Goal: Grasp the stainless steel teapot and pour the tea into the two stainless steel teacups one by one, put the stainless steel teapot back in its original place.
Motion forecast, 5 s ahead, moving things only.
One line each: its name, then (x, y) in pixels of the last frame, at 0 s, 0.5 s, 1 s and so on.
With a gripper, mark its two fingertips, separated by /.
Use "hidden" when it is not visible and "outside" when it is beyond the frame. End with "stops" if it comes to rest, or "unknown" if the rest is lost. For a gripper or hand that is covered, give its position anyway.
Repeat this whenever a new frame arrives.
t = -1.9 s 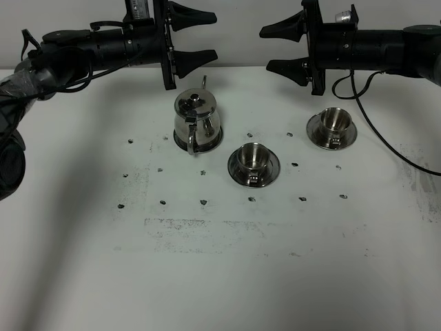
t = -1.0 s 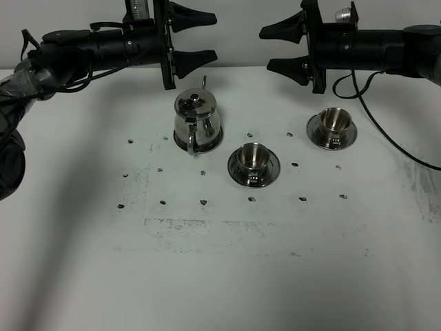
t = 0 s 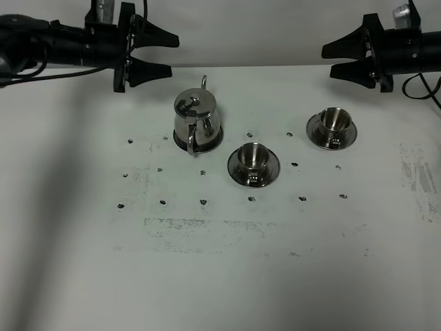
left gripper: (179, 41)/(172, 71) (164, 38)/(149, 63) (150, 35)/(129, 56) (143, 29)/(120, 48) (140, 27)/(117, 45) stops

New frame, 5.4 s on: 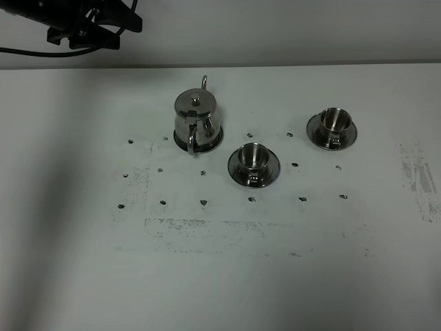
left gripper: (142, 26)/(119, 43) (185, 42)/(162, 57) (264, 72)/(243, 88) (289, 99)/(269, 118) (249, 114)/(229, 133) (210, 129)/(188, 147) (198, 139)/(176, 156) (213, 155)/(192, 172) (222, 150)/(200, 169) (225, 150)/(204, 169) (226, 150)/(205, 169)

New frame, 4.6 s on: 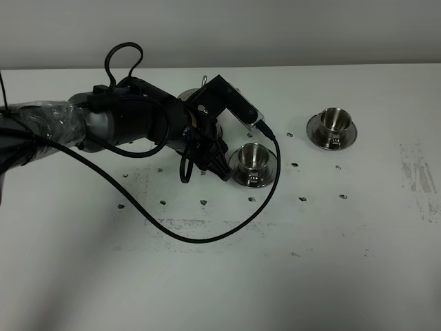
left gripper: (226, 150)/(205, 170) (226, 150)/(204, 169) (221, 150)/(199, 170) (216, 151)/(193, 171) (211, 147)/(187, 166) (205, 129)/(179, 141) (196, 120)/(168, 124) (179, 142)/(152, 129) (184, 153)/(157, 142) (189, 150)/(162, 139) (194, 146)/(166, 137)

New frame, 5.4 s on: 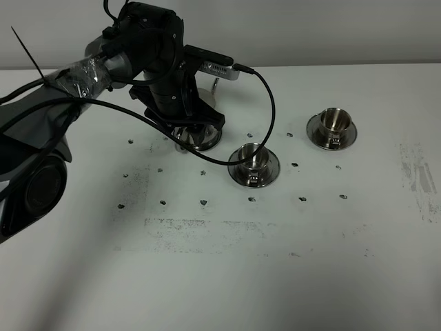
stainless steel teapot: (197, 117) (197, 117) (197, 117) (197, 117) (197, 117) (197, 117) (197, 116) (198, 115) (200, 114) (207, 92) (217, 83)
left gripper: (198, 143)/(170, 135) (196, 145)/(168, 136) (190, 145)/(164, 135) (190, 144)/(164, 135) (192, 142)/(165, 134) (193, 141)/(166, 133) (185, 139)/(178, 137) (187, 137)/(181, 135) (189, 136)/(183, 134) (193, 112)/(188, 109) (198, 99)/(194, 96)

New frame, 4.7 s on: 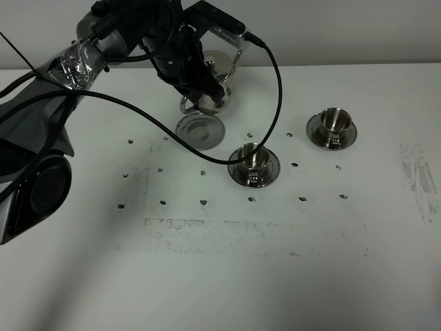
stainless steel teapot: (210, 82) (222, 83) (231, 84) (240, 76) (248, 74) (261, 80) (272, 86) (285, 84) (292, 85) (295, 87) (296, 87)
left gripper: (195, 102)/(190, 99) (200, 97)/(196, 93) (209, 93)/(207, 89) (218, 85)/(216, 80) (226, 82)/(224, 78) (239, 87)/(238, 82) (251, 91)/(250, 86) (264, 87)/(264, 82) (272, 88)/(272, 83) (275, 89)/(275, 84) (276, 87)/(276, 82)

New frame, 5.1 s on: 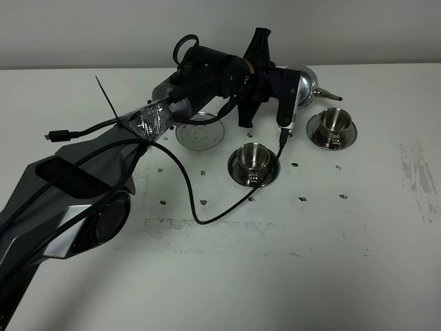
stainless steel teapot: (296, 88) (296, 83) (297, 87) (301, 88) (304, 87) stops
left gripper: (276, 86)/(276, 81) (276, 81)/(277, 76) (277, 83)/(279, 78) (281, 83)/(283, 78) (285, 81)/(287, 76) (286, 80)/(288, 76) stops

